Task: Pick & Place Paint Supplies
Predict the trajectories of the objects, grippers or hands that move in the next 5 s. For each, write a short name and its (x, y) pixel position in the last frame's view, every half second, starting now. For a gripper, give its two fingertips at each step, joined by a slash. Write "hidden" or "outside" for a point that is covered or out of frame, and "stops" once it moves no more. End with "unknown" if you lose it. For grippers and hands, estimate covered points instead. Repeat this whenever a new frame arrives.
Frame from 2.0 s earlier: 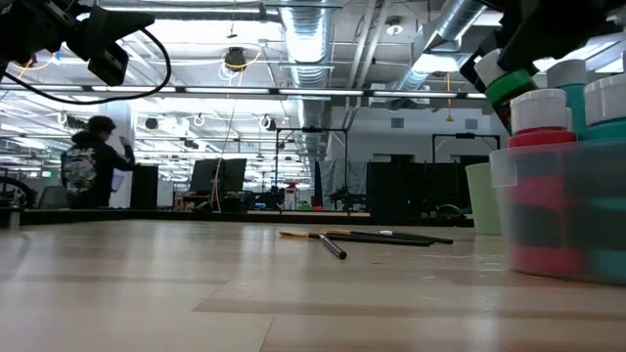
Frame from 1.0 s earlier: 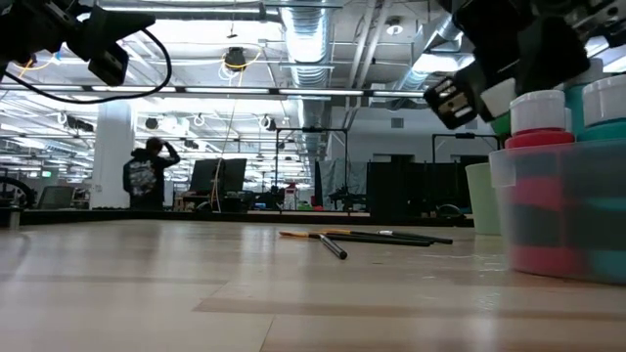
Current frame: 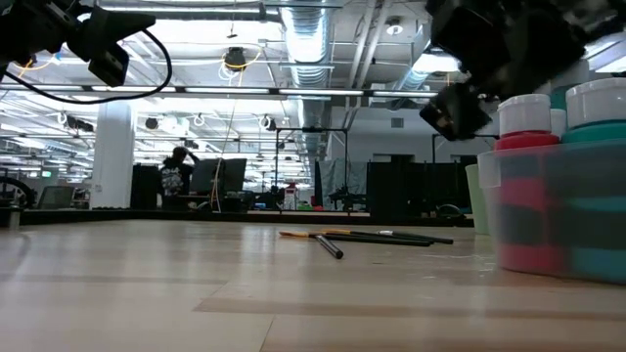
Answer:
robot's right gripper: (507, 109)/(460, 141) outside outside outside (499, 14)/(499, 14) (481, 73)/(481, 73) (478, 65)/(478, 65) (417, 80)/(417, 80) (376, 138)/(391, 141) (373, 208)/(396, 206) (371, 240)/(393, 236)

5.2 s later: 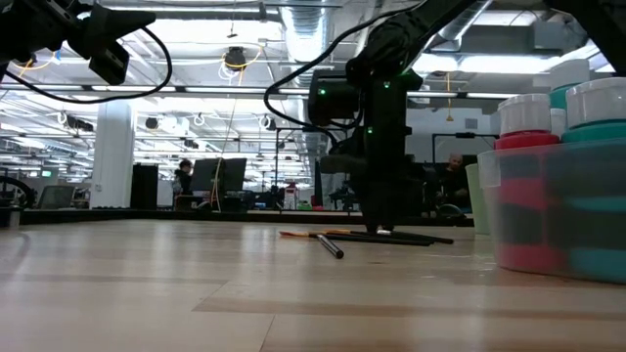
black paintbrush with silver ferrule: (412, 237) (391, 209) (361, 154) (329, 226) (329, 226) (329, 226) (329, 226) (329, 226) (335, 220) (343, 188) (371, 143)
robot's right gripper: (375, 243)/(388, 242) (381, 236)/(381, 236) (357, 137)/(357, 137) (403, 66)/(403, 66) (370, 145)/(379, 147) (352, 192)/(366, 191) (354, 224)/(365, 222) (358, 243)/(364, 241) (370, 237)/(370, 237) (380, 188)/(380, 188) (388, 130)/(388, 130)

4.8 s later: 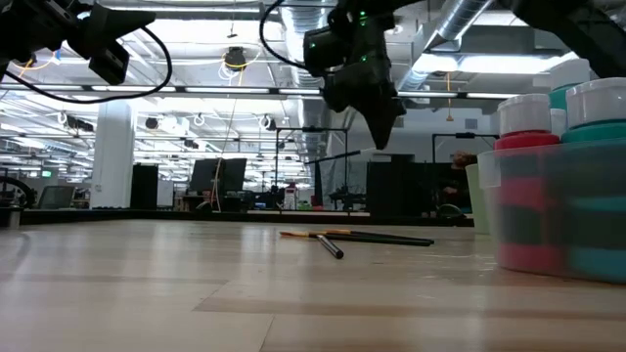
black paintbrush with silver ferrule: (344, 155) (411, 125) (451, 107) hidden hidden hidden hidden hidden hidden hidden hidden
robot's right gripper: (382, 151)/(382, 151) (423, 109)/(423, 109) (533, 87)/(533, 87) (573, 85)/(573, 85) (542, 102)/(542, 102) (525, 107)/(525, 107) (546, 120)/(546, 120) (535, 121)/(553, 122) (541, 121)/(558, 123) (555, 143)/(583, 140) (593, 178)/(621, 171)

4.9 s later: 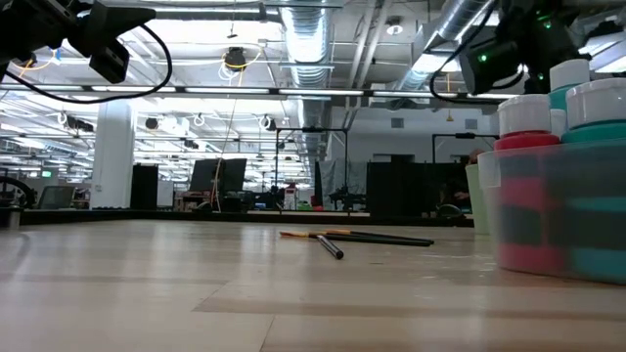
robot's right gripper: (590, 176)/(619, 170) (559, 164)/(561, 164) (523, 135)/(523, 135) (550, 146)/(550, 146) (576, 163)/(576, 163) (592, 186)/(592, 186) (591, 193)/(591, 193) (592, 177)/(592, 177) (583, 182)/(583, 182) (555, 187)/(555, 187) (523, 199)/(523, 199)

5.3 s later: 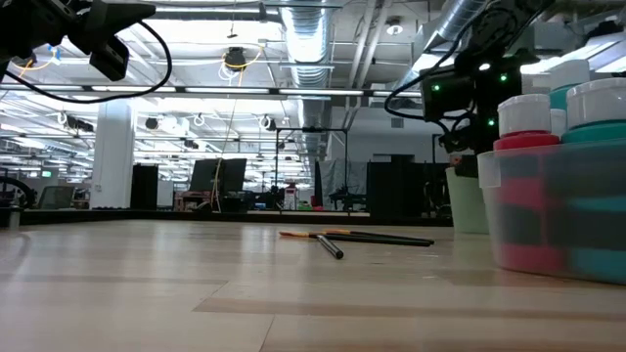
pale green cup: (471, 199) (466, 199) (466, 199) (466, 199) (466, 199) (466, 199) (466, 199) (466, 199) (469, 199) (456, 199) (441, 198)
robot's right gripper: (500, 202)/(500, 202) (498, 202)/(498, 202) (568, 197)/(568, 197) (604, 210)/(604, 210) (613, 228)/(613, 228) (604, 244)/(604, 244) (590, 231)/(590, 231) (611, 223)/(611, 223) (624, 241)/(624, 241) (591, 240)/(591, 240) (531, 224)/(531, 224)

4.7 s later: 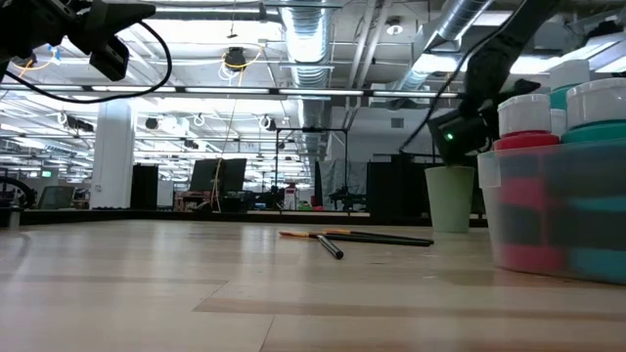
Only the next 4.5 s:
robot's right gripper: (563, 237)/(563, 237) (543, 224)/(543, 224) (544, 222)/(544, 222) (591, 219)/(591, 219) (606, 243)/(606, 243) (556, 230)/(556, 230) (596, 222)/(596, 222) (612, 238)/(612, 238) (567, 242)/(567, 242) (503, 211)/(503, 211)

